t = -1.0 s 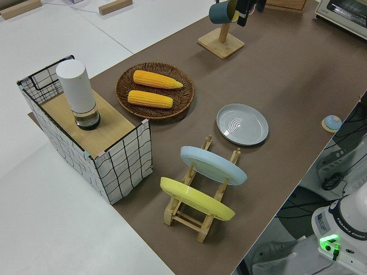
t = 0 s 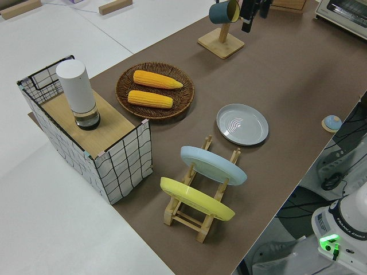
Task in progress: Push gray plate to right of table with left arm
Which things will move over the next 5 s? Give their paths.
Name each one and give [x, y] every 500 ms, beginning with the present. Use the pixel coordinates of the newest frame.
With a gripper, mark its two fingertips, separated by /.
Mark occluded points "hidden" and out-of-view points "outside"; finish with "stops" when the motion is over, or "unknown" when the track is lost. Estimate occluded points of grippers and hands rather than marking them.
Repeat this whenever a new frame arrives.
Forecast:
gray plate: [243, 124] [243, 124] [243, 124] [242, 125] [242, 127] [245, 123] [252, 114] [259, 105] [274, 89] [291, 70] [297, 63]
robot gripper: [245, 31]/[263, 17] [242, 70]/[259, 54] [235, 115]/[251, 99] [231, 128]/[247, 112] [228, 135]/[243, 119] [231, 136]/[246, 119] [241, 128]/[255, 112] [251, 121]/[265, 105] [270, 104]/[283, 89] [291, 84]/[302, 71] [295, 75]/[306, 61]

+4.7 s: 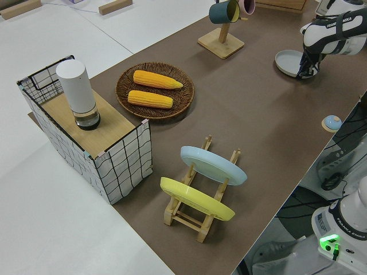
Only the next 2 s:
robot gripper: [298, 78]/[309, 65] [293, 73]/[305, 60] [289, 68]/[300, 55] [282, 62]/[294, 49] [266, 51]/[278, 39]

